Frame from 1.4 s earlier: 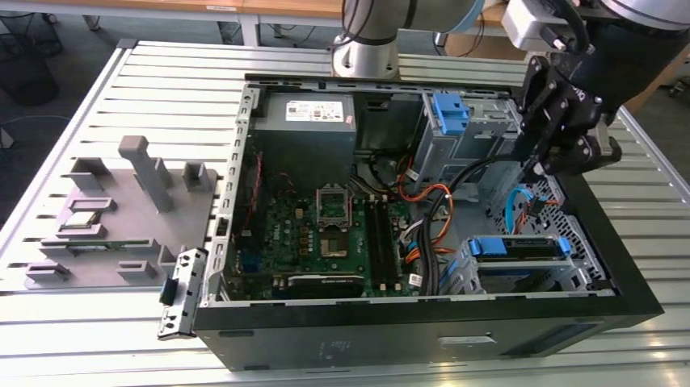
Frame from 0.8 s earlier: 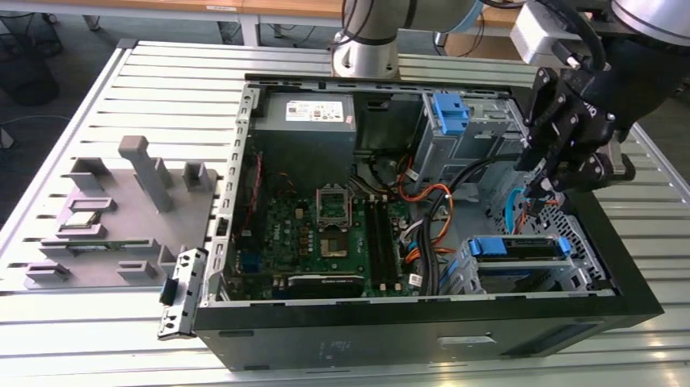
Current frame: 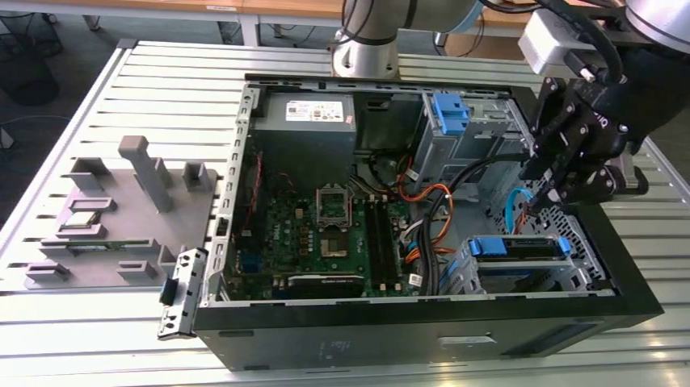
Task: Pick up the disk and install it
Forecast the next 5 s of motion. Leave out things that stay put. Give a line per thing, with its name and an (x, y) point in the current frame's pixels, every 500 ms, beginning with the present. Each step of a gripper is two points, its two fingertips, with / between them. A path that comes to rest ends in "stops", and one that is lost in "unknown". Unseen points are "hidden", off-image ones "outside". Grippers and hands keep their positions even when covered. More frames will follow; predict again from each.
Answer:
gripper: (531, 177)/(541, 203) (533, 174)/(544, 200) (537, 181)/(548, 207) (537, 181)/(548, 208) (537, 181)/(548, 208) (538, 181)/(549, 208) (545, 182)/(557, 209) (549, 185)/(561, 211) (546, 188)/(558, 214) stops

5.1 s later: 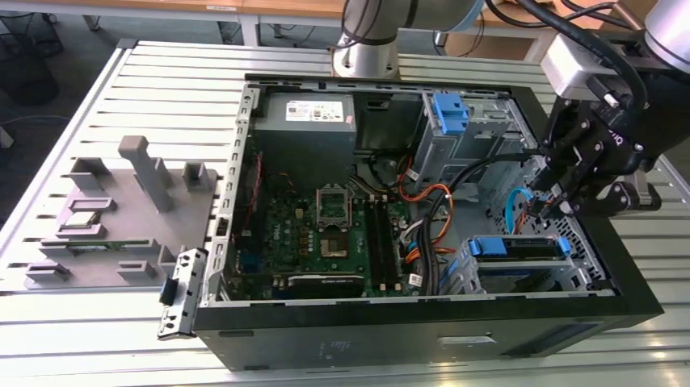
gripper: (542, 187)/(553, 213) (541, 187)/(552, 212) (541, 188)/(552, 213) (540, 189)/(551, 215) (540, 190)/(551, 215) (540, 191)/(551, 217) (539, 192)/(550, 218) (539, 193)/(550, 218) (539, 193)/(550, 218) (540, 197)/(547, 214) (543, 203)/(544, 208)

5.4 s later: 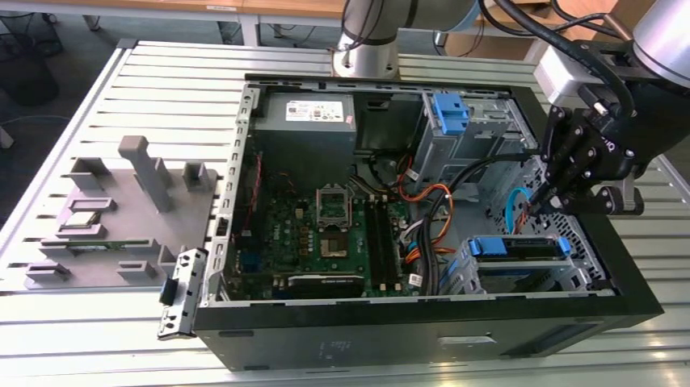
gripper: (543, 203)/(544, 208) (543, 204)/(545, 209) (543, 209)/(545, 214) (543, 216)/(545, 221) (543, 224)/(545, 229) (543, 228)/(545, 233) (543, 229)/(545, 234) (541, 230)/(543, 235) stops

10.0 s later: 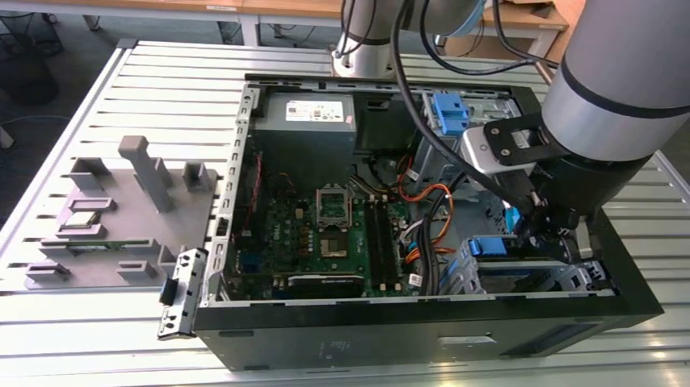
gripper: (529, 234)/(531, 241) (528, 231)/(533, 242) (533, 225)/(538, 236) (539, 219)/(544, 230) (539, 218)/(544, 230) (528, 220)/(534, 231) (515, 222)/(519, 233) (507, 222)/(512, 234) (508, 222)/(513, 234) (513, 222)/(518, 234) (519, 222)/(524, 233)

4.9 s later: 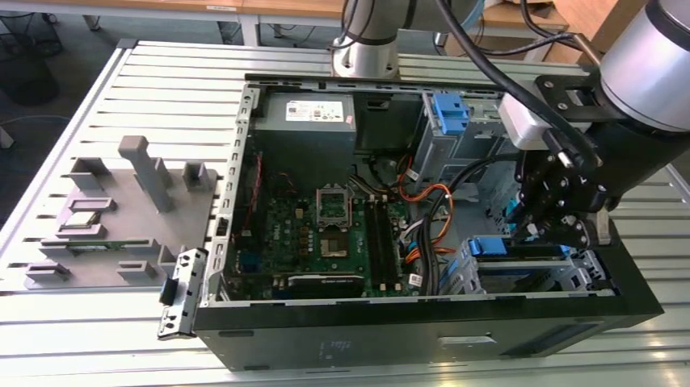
gripper: (519, 222)/(524, 233) (519, 220)/(524, 232) (521, 219)/(525, 230) (531, 218)/(536, 230) (542, 218)/(548, 230) stops

